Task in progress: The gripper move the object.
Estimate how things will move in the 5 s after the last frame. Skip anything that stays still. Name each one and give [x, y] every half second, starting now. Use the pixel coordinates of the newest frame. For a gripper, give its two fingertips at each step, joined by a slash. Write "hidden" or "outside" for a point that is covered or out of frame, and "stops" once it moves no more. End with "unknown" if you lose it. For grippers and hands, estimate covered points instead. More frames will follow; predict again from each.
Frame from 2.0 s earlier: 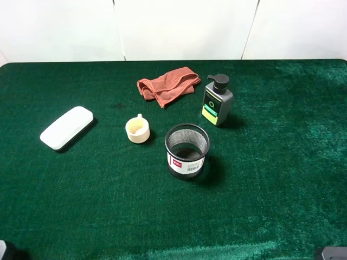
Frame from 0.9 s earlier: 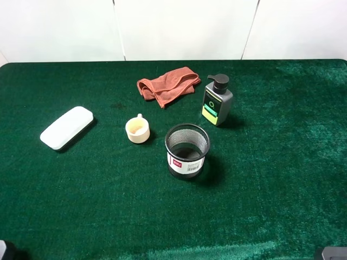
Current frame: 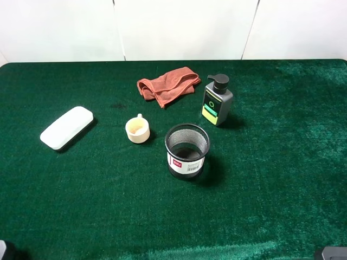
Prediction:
black robot gripper: outside outside outside [345, 83]/[346, 79] [309, 74]/[311, 70] [261, 63]/[264, 60] [241, 67]/[245, 64] [228, 82]/[231, 78] [216, 94]/[220, 90] [211, 101]/[222, 92] [206, 108]/[224, 93]

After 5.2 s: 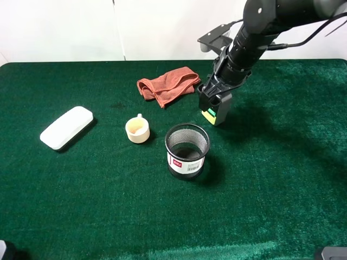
grey pump bottle with green label: [217, 102] [217, 102] [217, 102] [216, 102] [219, 93] [207, 73] [173, 77] [138, 99] [124, 127] [121, 147] [119, 151]
black robot gripper: [204, 110]/[225, 94] [206, 109]/[223, 95] [208, 107]/[222, 96] [210, 106]/[220, 97] [214, 96]/[223, 88] [201, 77]/[210, 68] [168, 83]/[176, 72] [133, 107]/[141, 95] [119, 136]/[128, 123] [116, 157]/[125, 143] [115, 161]/[124, 147]

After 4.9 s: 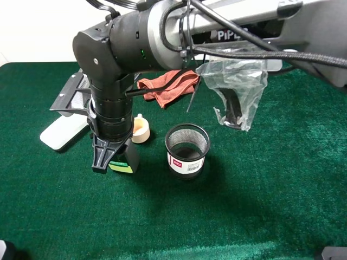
black robot gripper: [115, 161]/[124, 147] [115, 161]/[124, 147] [115, 161]/[124, 147] [110, 170]/[127, 138] [108, 165]/[126, 133] [113, 142]/[131, 109] [148, 114]/[166, 77] [213, 140]/[236, 90] [279, 216]/[296, 148] [293, 251]/[301, 177] [287, 250]/[301, 182]

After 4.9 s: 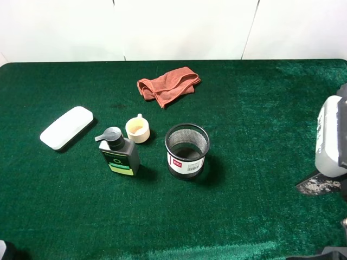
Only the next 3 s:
black robot gripper: [286, 258]/[296, 186] [295, 204]/[329, 157] [343, 158]/[345, 151] outside outside outside outside

